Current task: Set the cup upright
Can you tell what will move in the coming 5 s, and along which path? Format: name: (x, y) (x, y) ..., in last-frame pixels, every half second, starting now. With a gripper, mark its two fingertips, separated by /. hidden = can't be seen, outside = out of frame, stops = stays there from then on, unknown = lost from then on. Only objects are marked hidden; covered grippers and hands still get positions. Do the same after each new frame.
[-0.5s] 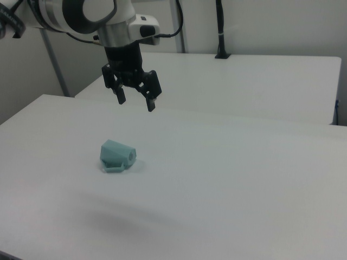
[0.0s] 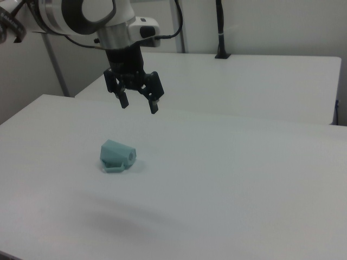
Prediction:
gripper: (154, 110)/(127, 106) (141, 107)/(115, 103) (109, 113)/(90, 116) (105, 113)/(94, 126) (100, 118)/(92, 132) (98, 116)/(91, 130) (96, 127)/(90, 142) (102, 135)/(96, 150) (111, 138)/(107, 153) (114, 146)/(111, 154) (115, 146)/(114, 148)

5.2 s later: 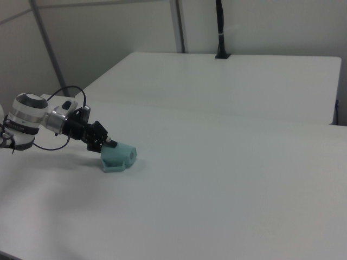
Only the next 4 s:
teal hexagonal mug: (118, 155) (121, 148) (124, 141) (129, 140) (137, 150) (139, 159) stops
gripper: (115, 145)/(114, 148) (112, 128)/(111, 128) (123, 128)/(122, 128) (129, 130)/(129, 130) (145, 147)/(145, 147) (146, 159)/(145, 159) (151, 164)/(144, 159) (155, 161)/(138, 150) (155, 135)/(137, 124)

